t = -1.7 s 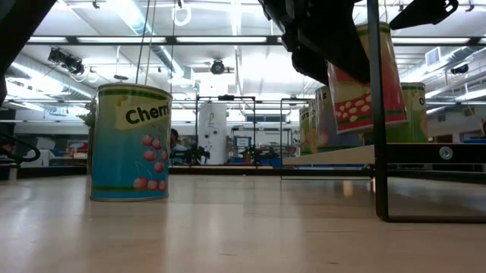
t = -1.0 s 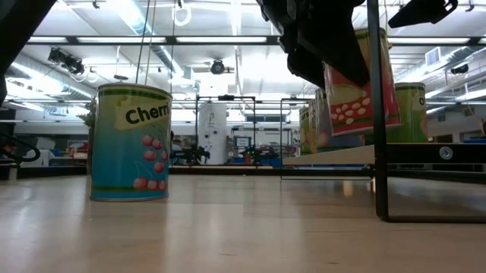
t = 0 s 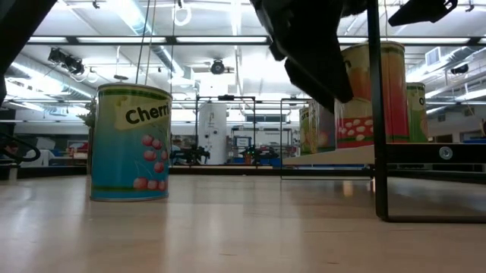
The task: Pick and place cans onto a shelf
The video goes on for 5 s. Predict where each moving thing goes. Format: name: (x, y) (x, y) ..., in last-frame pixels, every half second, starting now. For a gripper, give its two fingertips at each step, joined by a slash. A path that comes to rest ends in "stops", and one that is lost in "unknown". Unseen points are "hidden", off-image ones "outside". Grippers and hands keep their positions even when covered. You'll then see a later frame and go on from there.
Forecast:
robot's left gripper: (339, 114)/(348, 101) (334, 73)/(352, 64) (318, 64)/(327, 58) (243, 62)/(225, 48) (239, 52)/(220, 36) (238, 53)/(221, 37) (234, 52)/(215, 36) (234, 52)/(210, 37) (193, 70)/(158, 63) (168, 53)/(145, 29) (168, 52)/(146, 25)

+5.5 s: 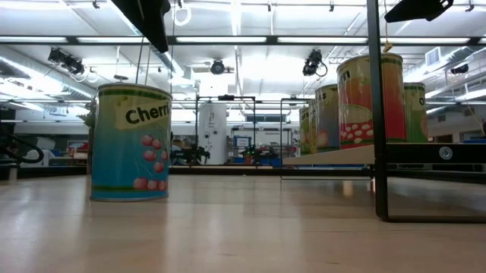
blue cherries can: (131, 143) (131, 143) (131, 143) (131, 143) (131, 143) (133, 142) (136, 139) (148, 125) (198, 64) (244, 37) (289, 18)
robot's left gripper: (165, 52)/(142, 23) (164, 53)/(140, 25) (163, 53)/(139, 25) (144, 62)/(117, 39) (116, 102)/(85, 88) (108, 126)/(84, 103) (144, 164)/(113, 148) (152, 150)/(132, 131) (190, 103)/(181, 76) (259, 41)/(269, 7) (313, 29)/(330, 3)
robot's right gripper: outside/(386, 19) outside/(386, 19) outside/(386, 19) outside/(388, 18) outside/(387, 19) outside/(382, 21) outside/(381, 19) outside/(378, 16) outside/(377, 18) outside/(368, 14) (356, 0)/(344, 18)

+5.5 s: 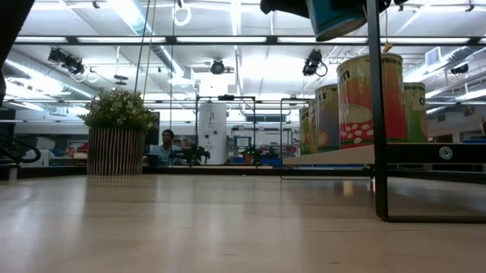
blue cherries can: (334, 0) (339, 0) (342, 0) (345, 0) (360, 1) (404, 2) (443, 17) (453, 55) (463, 93) (461, 101) (461, 99)
robot's left gripper: (323, 18)/outside (327, 18)/outside (331, 13)/outside (330, 14)/outside outside (296, 3)/outside (256, 5)/outside (220, 23)/outside (163, 34)/outside (127, 63)/(97, 9) (2, 85)/outside
robot's right gripper: (328, 8)/(322, 20) (337, 11)/(331, 21) (340, 9)/(334, 21) (342, 10)/(334, 23) (355, 13)/(345, 26) outside (461, 25)/(422, 52) (471, 83)/(433, 106) (467, 116)/(427, 132) outside/(440, 122) outside/(439, 80)

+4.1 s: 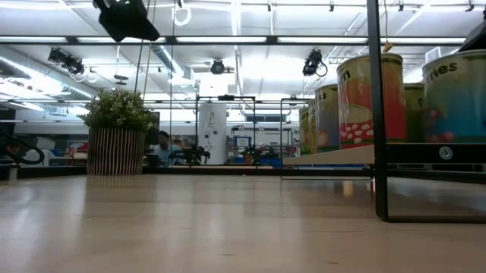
red and yellow corn can: (371, 102) (371, 102) (371, 102) (371, 102) (371, 102) (371, 102) (371, 102) (371, 102) (374, 102) (379, 102) (383, 102)
green oranges can: hidden hidden hidden hidden hidden hidden hidden (322, 67) (327, 73) (336, 82) (345, 92)
wooden shelf with black metal frame: (395, 140) (395, 140) (395, 140) (395, 140) (395, 140) (395, 140) (395, 140) (395, 140) (398, 140) (404, 141) (409, 141)
robot's left gripper: (158, 38)/outside (114, 66)/(80, 9) outside outside outside outside (212, 112)/(205, 90) (295, 101)/(293, 78) (351, 96)/(357, 73) (349, 110)/(360, 88) (374, 92)/(384, 47)
robot's right gripper: (482, 127)/(434, 141) outside/(443, 118) outside/(438, 66) outside/(418, 25) outside/(411, 24) outside/(403, 22) outside/(402, 21) outside/(387, 16) outside/(386, 14) stops

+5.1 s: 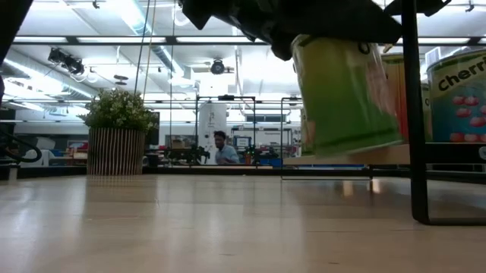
green oranges can: (346, 94) (257, 123) (168, 151) (150, 160) (150, 162) (173, 162) (197, 162) (204, 163) (207, 163) (226, 117) (252, 46)
robot's left gripper: (382, 82)/(395, 36) (366, 101)/(374, 69) (300, 117)/(292, 89) (156, 85)/(123, 50) (140, 113)/(103, 101) (146, 146)/(107, 147) (178, 155)/(125, 179) (208, 115)/(140, 137) (217, 142)/(136, 156) (217, 163)/(161, 182) (233, 65)/(216, 54)
robot's right gripper: outside/(385, 12) outside/(374, 12) outside/(368, 20) outside/(365, 26) outside/(362, 21) outside/(358, 21) outside/(336, 28) outside/(330, 35) outside/(330, 36) (353, 2)/(330, 38) outside/(324, 13)

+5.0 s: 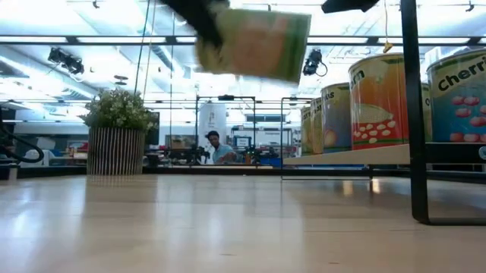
green oranges can: (252, 46) (269, 37) (283, 28) (296, 28) hidden hidden hidden hidden hidden hidden hidden
robot's left gripper: (233, 65)/(216, 54) (246, 40)/(246, 23) (261, 36)/(263, 19) (268, 30)/(268, 11) (244, 9)/outside outside outside outside outside outside outside
robot's right gripper: outside/(324, 13) outside/(292, 8) (275, 15)/(270, 29) (277, 20)/(273, 33) (316, 0)/(305, 19) outside outside outside outside outside outside

